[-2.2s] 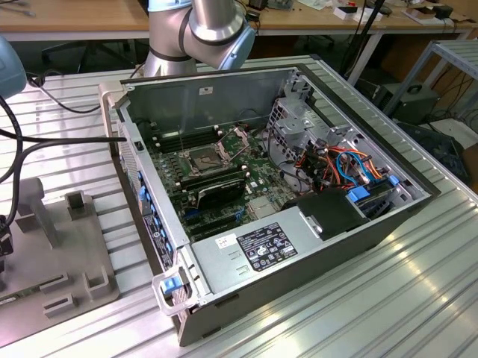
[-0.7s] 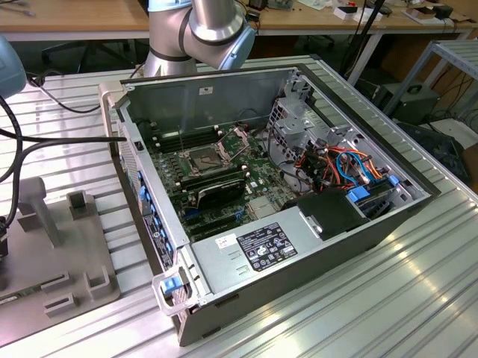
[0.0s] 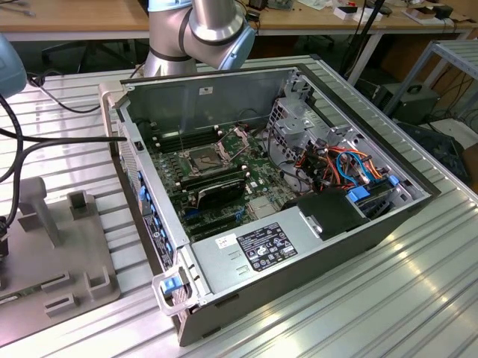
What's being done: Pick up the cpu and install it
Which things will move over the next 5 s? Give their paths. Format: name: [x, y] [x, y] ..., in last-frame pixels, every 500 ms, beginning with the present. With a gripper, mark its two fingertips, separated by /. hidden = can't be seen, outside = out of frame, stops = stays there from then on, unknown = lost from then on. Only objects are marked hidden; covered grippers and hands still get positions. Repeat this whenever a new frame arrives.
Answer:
gripper: [1, 267]/outside outside outside outside outside outside outside outside outside stops

